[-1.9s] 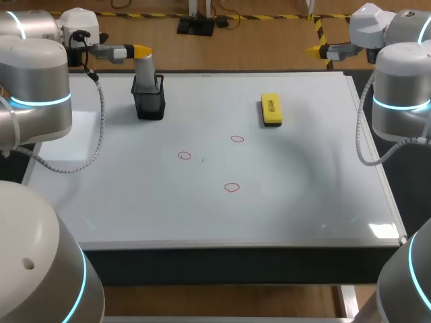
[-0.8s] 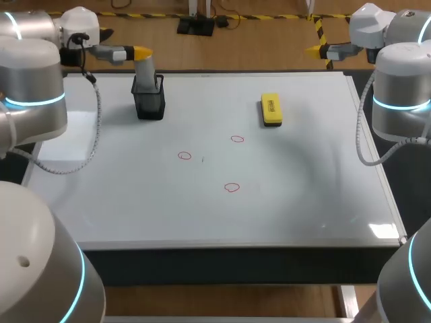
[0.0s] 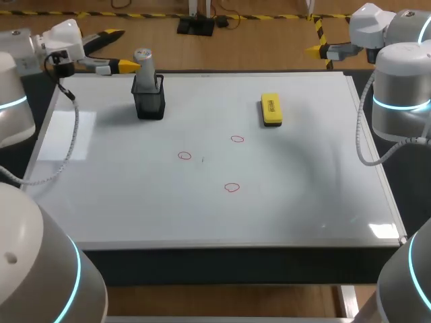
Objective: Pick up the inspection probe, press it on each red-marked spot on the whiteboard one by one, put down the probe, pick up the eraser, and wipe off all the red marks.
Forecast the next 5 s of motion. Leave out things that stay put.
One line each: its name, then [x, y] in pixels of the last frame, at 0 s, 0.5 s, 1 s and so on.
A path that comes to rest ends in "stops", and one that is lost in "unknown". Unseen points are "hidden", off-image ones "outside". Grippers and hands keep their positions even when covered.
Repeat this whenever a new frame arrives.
gray cylindrical inspection probe: [147, 82] [147, 82] [147, 82] [147, 82] [147, 82] [147, 82] [146, 80] [144, 72] [143, 64] [139, 53] [133, 47]
robot's left gripper: [131, 47] [136, 49] [140, 56] [150, 60] [154, 62] [155, 63] [152, 61] [149, 52] [147, 43] [145, 34] [138, 26]

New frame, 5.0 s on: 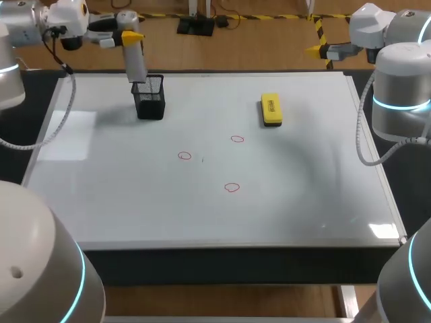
gray cylindrical inspection probe: [133, 47] [114, 52] [103, 70] [96, 83] stops
robot's left gripper: [138, 26] [119, 31] [105, 50] [100, 62] stops
robot's right gripper: [326, 36] [326, 36] [326, 36] [326, 36] [326, 36] [310, 38] [285, 46] [276, 55] [275, 60] [275, 59] [273, 78]

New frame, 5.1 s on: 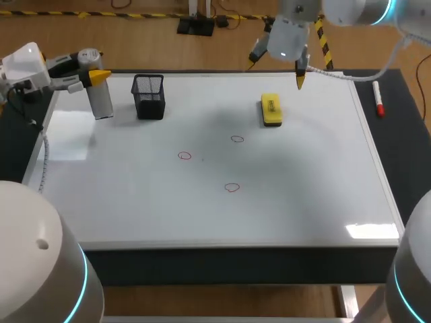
gray cylindrical inspection probe: [96, 83] [96, 83] [96, 83] [96, 83] [96, 83] [96, 83] [96, 83] [96, 83] [96, 83] [116, 92] [153, 108]
yellow whiteboard eraser: [271, 110] [271, 110] [271, 110] [271, 110] [273, 109] [285, 104] [315, 108] [333, 113] stops
robot's left gripper: [100, 62] [100, 62] [100, 62] [100, 62] [100, 62] [100, 62] [100, 62] [100, 62] [100, 62] [121, 71] [159, 87]
robot's right gripper: [273, 80] [273, 97] [273, 106] [272, 108] [273, 109] [286, 104] [316, 108] [334, 114] stops

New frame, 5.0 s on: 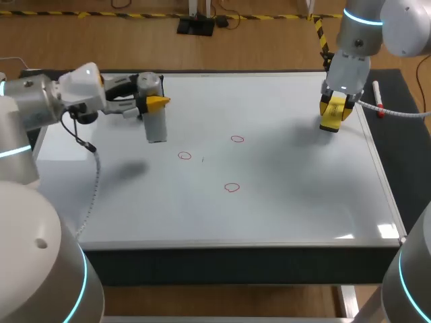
gray cylindrical inspection probe: [153, 108] [172, 126] [175, 131] [179, 128] [180, 128] [182, 127] [182, 127] [179, 122] [155, 108] [116, 104] [86, 107]
robot's left gripper: [159, 87] [179, 105] [181, 110] [184, 108] [186, 108] [188, 109] [188, 109] [186, 105] [162, 87] [118, 83] [82, 85]

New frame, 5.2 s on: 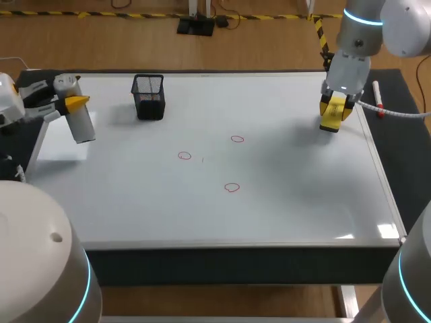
yellow whiteboard eraser: [333, 114] [308, 116] [268, 126] [222, 140] [190, 147] [170, 150] [170, 151] [174, 151] [183, 146] [194, 138] [216, 129]
robot's right gripper: [334, 114] [319, 116] [271, 124] [223, 140] [187, 146] [171, 149] [171, 151] [174, 151] [187, 148] [197, 145] [211, 127]

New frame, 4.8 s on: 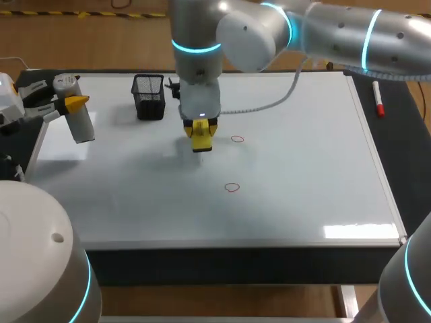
gray cylindrical inspection probe: [75, 108] [75, 108] [75, 108] [75, 108] [75, 108] [86, 110] [109, 111] [140, 111] [168, 111] [195, 109] [215, 109]
yellow whiteboard eraser: [201, 134] [238, 121] [275, 112] [314, 109] [326, 109] stops
robot's left gripper: [77, 87] [77, 87] [77, 87] [77, 87] [77, 87] [79, 87] [112, 89] [147, 91] [179, 91] [206, 90] [224, 91]
robot's right gripper: [201, 134] [234, 121] [277, 110] [317, 109] [330, 110] stops

